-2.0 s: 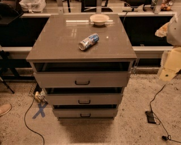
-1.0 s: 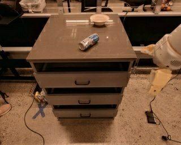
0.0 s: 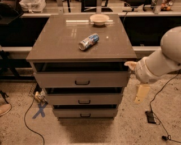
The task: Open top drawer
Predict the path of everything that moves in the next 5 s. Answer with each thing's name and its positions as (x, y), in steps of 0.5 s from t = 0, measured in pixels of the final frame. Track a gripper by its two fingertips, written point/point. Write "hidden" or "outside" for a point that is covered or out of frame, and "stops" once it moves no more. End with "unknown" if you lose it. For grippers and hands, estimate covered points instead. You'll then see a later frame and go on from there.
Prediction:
robot gripper: (124, 64)/(136, 103) (119, 68)/(129, 104) (114, 71)/(121, 103) (114, 68)/(118, 100) (115, 67)/(117, 97) (116, 68)/(115, 94) (116, 69)/(114, 87) (116, 71)/(114, 82) stops

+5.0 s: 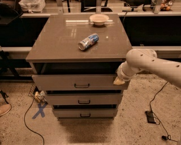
grey top drawer: (82, 76) (82, 76) (82, 76) (82, 76) (82, 76) (82, 77) (82, 81) stops
robot gripper: (116, 72)/(114, 83) (116, 68)/(115, 93) (113, 67)/(115, 97) (109, 68)/(114, 98) (105, 72)/(111, 96) (105, 75)/(108, 91) (104, 82)/(106, 90) (104, 81)/(106, 89) (104, 81)/(106, 89) (104, 78)/(108, 92) (103, 69)/(113, 100)

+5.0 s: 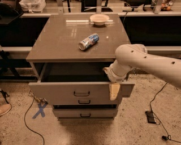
grey top drawer: (82, 80) (82, 80) (82, 80) (82, 81) (81, 82) stops
robot gripper: (103, 69)/(113, 100) (105, 73)/(112, 100) (107, 77)/(112, 100) (109, 81)/(112, 99) (110, 85)/(111, 94) (110, 87)/(112, 96) (110, 89)/(113, 99) (110, 88)/(112, 100) (109, 82)/(113, 103) (109, 79)/(114, 107) (111, 80)/(115, 113)

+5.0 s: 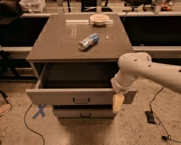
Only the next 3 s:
grey top drawer: (81, 84) (81, 84) (81, 84) (81, 88) (81, 93) (81, 92) (81, 90)
robot gripper: (111, 80)/(115, 113) (112, 85)/(114, 115) (111, 90)/(113, 111) (111, 98)/(113, 108) (112, 104)/(114, 113) (112, 102)/(114, 111) (111, 100)/(113, 108)

